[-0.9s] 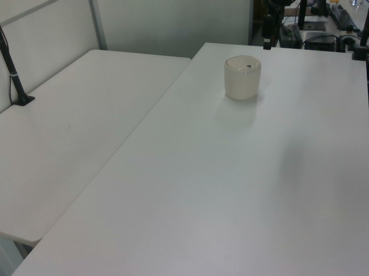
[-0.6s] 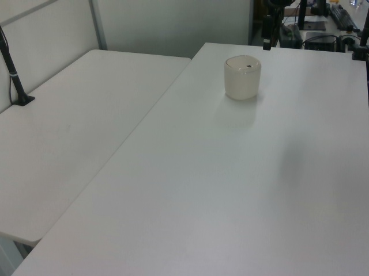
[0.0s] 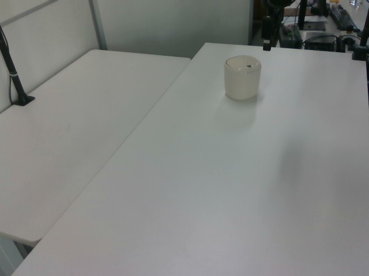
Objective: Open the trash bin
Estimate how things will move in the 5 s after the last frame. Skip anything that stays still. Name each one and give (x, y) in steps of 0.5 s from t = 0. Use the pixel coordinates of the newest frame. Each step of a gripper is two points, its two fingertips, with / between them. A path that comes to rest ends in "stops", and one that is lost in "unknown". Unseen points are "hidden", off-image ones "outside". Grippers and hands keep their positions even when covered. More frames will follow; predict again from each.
cream trash bin lid: (242, 62) (242, 62) (242, 62) (242, 62) (242, 62) (242, 62) (242, 62) (237, 49) stops
gripper: (275, 39)/(267, 50) (271, 47)/(270, 50) (270, 52)/(270, 52) (260, 54)/(260, 54) (251, 54)/(251, 54) (246, 61)/(246, 61) (246, 64)/(246, 64) (251, 51)/(251, 51) (256, 46)/(256, 46) (264, 46)/(263, 47) (267, 39)/(260, 49)

